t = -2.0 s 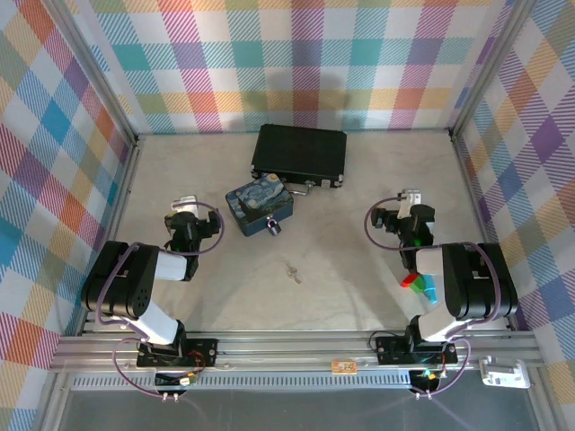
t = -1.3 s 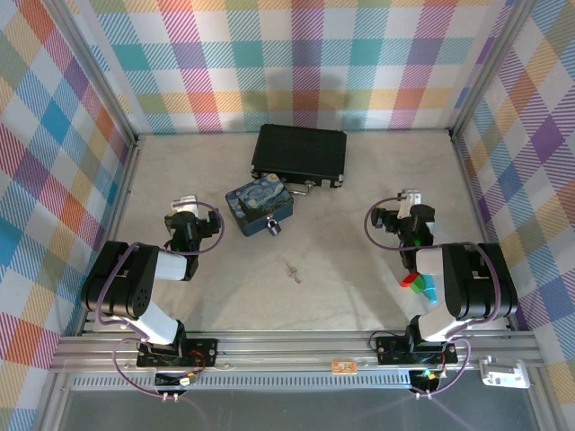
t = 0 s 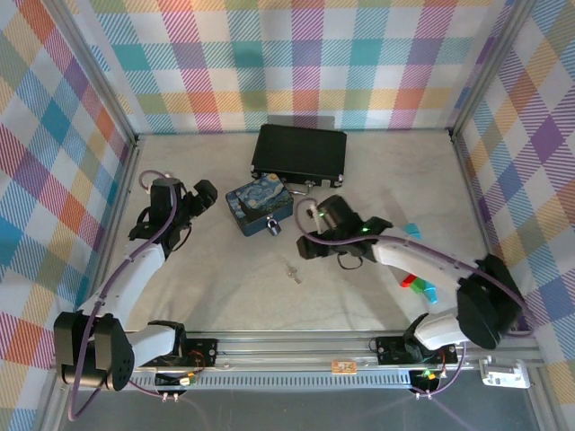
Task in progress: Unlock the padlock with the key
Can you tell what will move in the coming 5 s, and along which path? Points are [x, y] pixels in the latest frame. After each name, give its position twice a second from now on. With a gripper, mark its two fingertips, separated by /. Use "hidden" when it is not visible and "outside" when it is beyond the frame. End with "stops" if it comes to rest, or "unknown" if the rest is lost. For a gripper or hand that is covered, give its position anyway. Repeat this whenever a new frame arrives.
silver keys on a ring: [293, 273] [293, 273] [293, 273] [305, 274] hidden [331, 249] [327, 244] [323, 241] [321, 241] [324, 241] [325, 236]
robot's left gripper: [183, 208]/[207, 189] [196, 218]/[216, 198] [194, 213]/[213, 193] [201, 212]/[217, 191] [267, 227]/[283, 209] [299, 226]/[313, 206] [317, 236]/[326, 212] [323, 240]/[331, 216] [325, 237]/[330, 216] [327, 225]/[327, 225] [326, 219]/[326, 219]
robot's right gripper: [302, 247]/[318, 242] [285, 278]/[304, 271] [292, 276]/[304, 271] [307, 271]/[307, 271] [331, 241]/[331, 241] [335, 258]/[336, 258] [331, 238]/[331, 238] [325, 235]/[326, 235] [324, 239]/[325, 239] [327, 240]/[328, 240] [331, 232]/[341, 230]

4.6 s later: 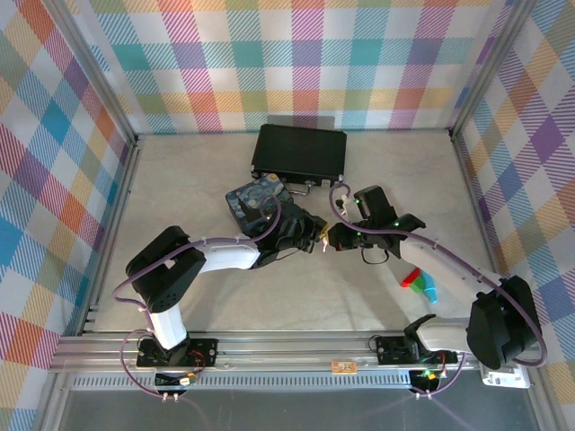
silver keys on a ring: [324, 241] [325, 234] [325, 228] [325, 223] [325, 219] stops
robot's left gripper: [327, 225]/[327, 225] [329, 204]/[329, 204] [335, 196]/[335, 196] [333, 209]/[333, 209] [333, 201]/[333, 201] [333, 196]/[333, 196] [336, 196]/[337, 196] [321, 195]/[332, 192] [317, 196]/[326, 199] [327, 211]/[330, 212] [329, 210]/[329, 210]
robot's right gripper: [329, 238]/[330, 238] [334, 230]/[344, 227] [327, 231]/[339, 227] [333, 217]/[339, 215] [327, 213]/[331, 213] [327, 216]/[330, 216] [328, 213]/[329, 213] [330, 216]/[330, 216] stops

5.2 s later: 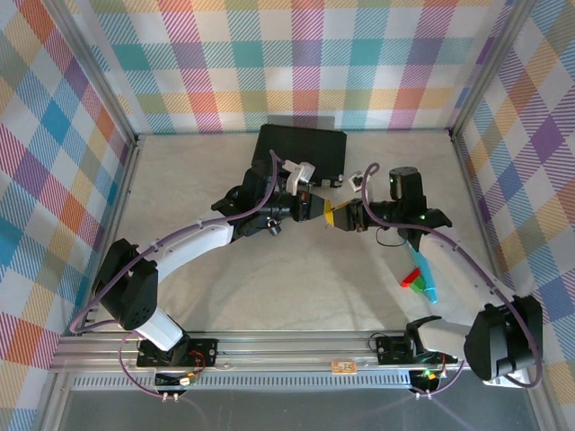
robot's left gripper: [330, 206]/[330, 206] [326, 206]/[326, 206] [329, 200]/[329, 200] [330, 199]/[330, 199] [328, 196]/[329, 196] [321, 199]/[327, 197] [275, 211]/[291, 206] [267, 233]/[285, 228] [269, 230]/[286, 225] [269, 227]/[278, 225] [269, 227]/[274, 224]
robot's right gripper: [327, 216]/[331, 213] [333, 216]/[339, 214] [331, 207]/[334, 206] [331, 206]/[332, 205] [329, 202]/[330, 202] [328, 204]/[328, 204] [331, 208]/[331, 208] [339, 219]/[339, 219] [337, 221]/[337, 221] stops

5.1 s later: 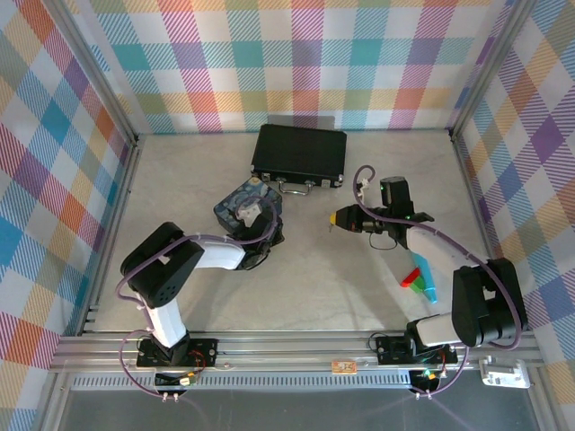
silver keys on a ring: [331, 221] [315, 232] [298, 243] [290, 244] [290, 241] [291, 244] [289, 242] [287, 240] [286, 238] stops
blue painted tin box: [248, 207] [254, 208] [261, 209] stops
robot's left gripper: [269, 230]/[273, 227] [274, 232]/[276, 230] [278, 226]/[280, 224] stops
robot's right gripper: [331, 219]/[331, 219] [308, 243]/[308, 243] [294, 247]/[294, 247] [292, 244]/[292, 244] [291, 240]/[291, 240] [292, 242]/[292, 242] [292, 241]/[292, 241] [290, 238]/[290, 238] [288, 237]/[288, 237] stops

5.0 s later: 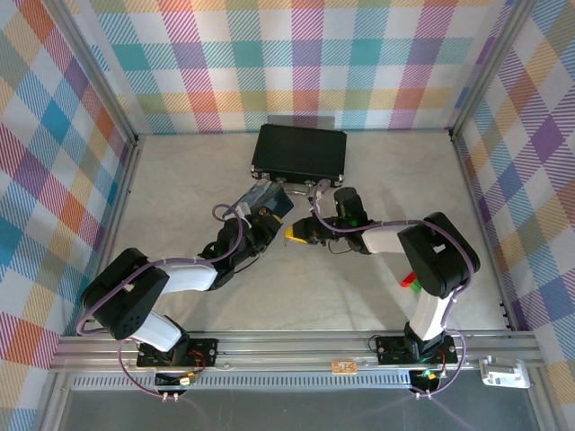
robot's right gripper: [287, 233]/[287, 233] [291, 233]/[291, 233] [291, 228]/[291, 228] [285, 228]/[285, 228] [291, 224]/[292, 225] [295, 223]/[299, 228] [288, 229]/[293, 233] [281, 231]/[283, 233] stops

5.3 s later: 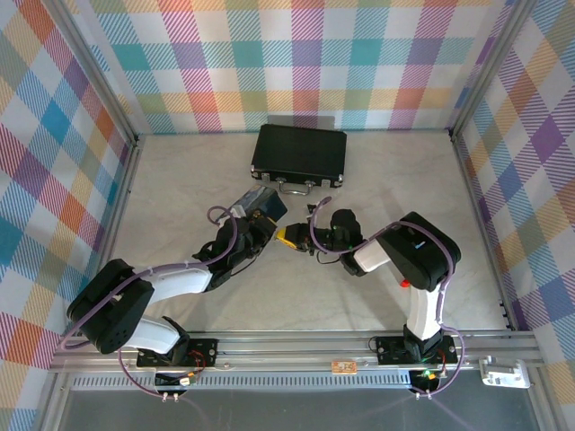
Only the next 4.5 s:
silver keys on a ring: [276, 237] [276, 232] [277, 225] [278, 223] [278, 230] [281, 242] [281, 249] [280, 249] [279, 249] hidden
metal padlock: [265, 220] [265, 216] [265, 210] [265, 208] [265, 215] [268, 228] [268, 238] [266, 242] [268, 244] hidden
blue painted tin box: [253, 211] [253, 204] [253, 197] [253, 193] [250, 200] [253, 208] [254, 214] stops
robot's left gripper: [273, 226]/[275, 224] [273, 225]/[274, 223] [277, 213]/[278, 211] [275, 211]/[276, 209] [275, 220]/[277, 218] [279, 236]/[281, 235] [270, 243]/[276, 242] [249, 238]/[269, 232] [229, 237]/[251, 223] [196, 224]/[213, 203]
robot's right gripper: [279, 233]/[279, 234] [278, 232]/[278, 232] [281, 219]/[281, 219] [279, 218]/[279, 219] [280, 228]/[280, 228] [282, 243]/[283, 246] [293, 246]/[299, 251] [301, 245]/[309, 248] [279, 248]/[289, 245] [266, 258]/[278, 246]

